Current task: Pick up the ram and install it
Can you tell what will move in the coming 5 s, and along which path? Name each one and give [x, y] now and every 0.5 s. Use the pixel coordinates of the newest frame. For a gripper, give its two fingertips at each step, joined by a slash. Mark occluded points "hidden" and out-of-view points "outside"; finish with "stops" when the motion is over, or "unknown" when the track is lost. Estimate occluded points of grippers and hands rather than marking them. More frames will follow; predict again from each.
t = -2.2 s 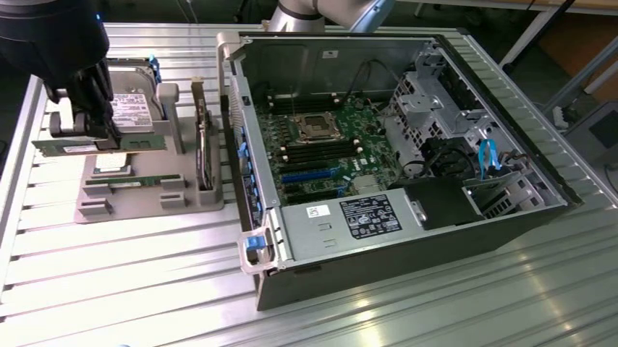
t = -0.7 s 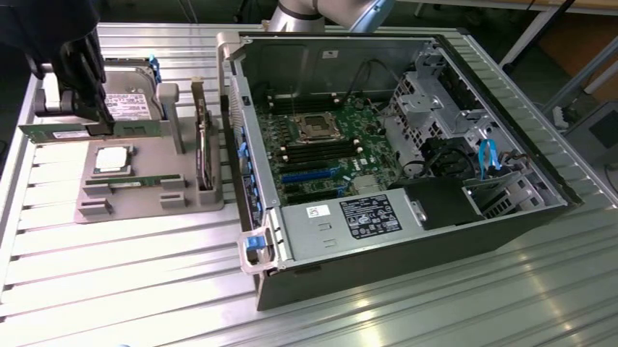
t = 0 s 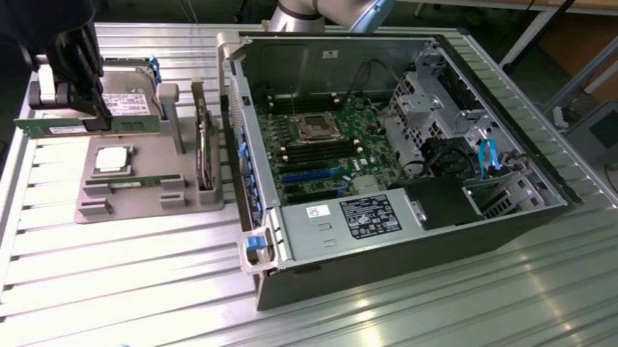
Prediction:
green RAM stick: [89, 126] [88, 121] [102, 119] [127, 118] [136, 117] [145, 116] [156, 115] [167, 115] [175, 114] [188, 113] [205, 112]
black robot gripper: [98, 129]/[99, 124] [98, 124]/[99, 120] [112, 121]/[113, 117] [136, 120]/[137, 115] [145, 119]/[146, 114] [155, 118]/[155, 114] [165, 117]/[165, 113] [175, 117]/[175, 113] [183, 116]/[183, 112] [197, 115]/[197, 111] [213, 114]/[213, 110]

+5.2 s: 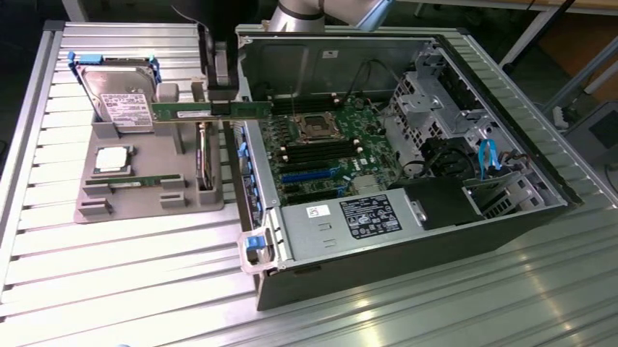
green RAM stick: [211, 112] [223, 111] [234, 110] [246, 109] [257, 108] [271, 107] [286, 106] [297, 106] [305, 105] [316, 104] [329, 103]
black robot gripper: [220, 114]/[220, 110] [232, 113]/[232, 109] [243, 112]/[243, 108] [254, 112]/[254, 108] [266, 111]/[266, 107] [280, 110]/[280, 106] [295, 109]/[295, 105] [307, 108]/[307, 104] [314, 107]/[314, 104] [324, 106]/[324, 102] [338, 105]/[338, 101]

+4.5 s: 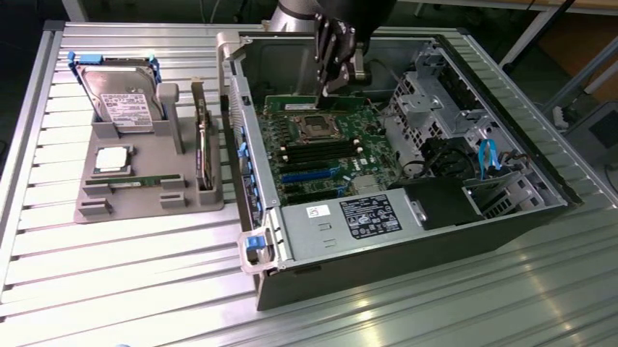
green RAM stick: [316, 104] [329, 103] [341, 101] [351, 100] [359, 96] [368, 92] [373, 89] [374, 89] [373, 90] [372, 92] [370, 93]
black robot gripper: [324, 106]/[324, 102] [338, 105]/[338, 101] [350, 103]/[350, 99] [359, 102]/[359, 98] [368, 98]/[368, 94] [377, 93]/[377, 90] [382, 91]/[382, 87] [383, 91]/[383, 87] [382, 91]/[382, 88] [380, 93]/[380, 90] [379, 95]/[379, 91]

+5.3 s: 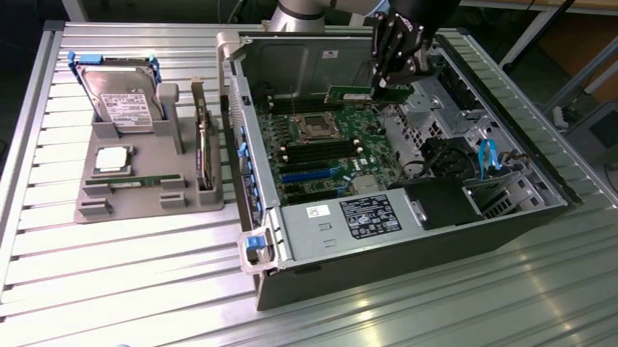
green RAM stick: [369, 94] [367, 97] [365, 100] [363, 103] [361, 105] [359, 109] [359, 111] [358, 113] [356, 117] [355, 120] [354, 124]
black robot gripper: [378, 96]/[378, 93] [375, 99]/[375, 95] [373, 102]/[373, 98] [371, 105]/[371, 101] [369, 107]/[369, 104] [368, 111]/[368, 107] [367, 113]/[367, 109] [365, 115]/[365, 111] [364, 119]/[364, 115] [362, 122]/[362, 118] [360, 126]/[360, 122]

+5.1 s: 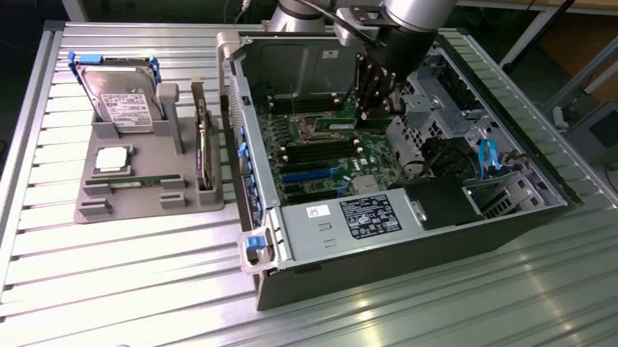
green RAM stick: [353, 124] [352, 128] [351, 130] [350, 132] [349, 134] [348, 136] [348, 138] [346, 140] [345, 142] [344, 144] [342, 145]
black robot gripper: [360, 126]/[360, 122] [359, 129]/[359, 125] [358, 131]/[358, 127] [357, 133]/[357, 129] [356, 136]/[356, 132] [354, 138]/[354, 135] [354, 140]/[354, 136] [353, 142]/[353, 138] [352, 143]/[352, 140] stops

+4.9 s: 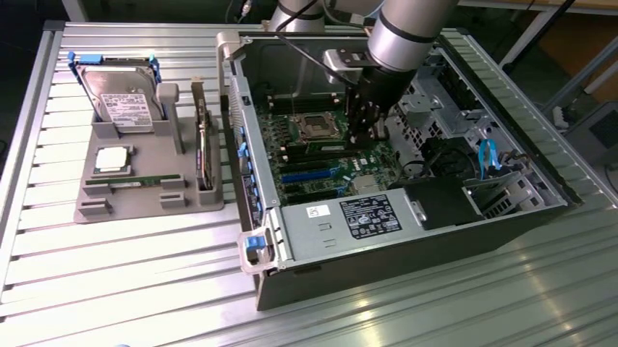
green RAM stick: [343, 146] [339, 145] [335, 145] [330, 145] [327, 147] stops
black robot gripper: [350, 147]/[350, 143] [345, 146]/[345, 142] [341, 146]/[341, 142] [337, 146]/[337, 142] [333, 148]/[333, 144] stops

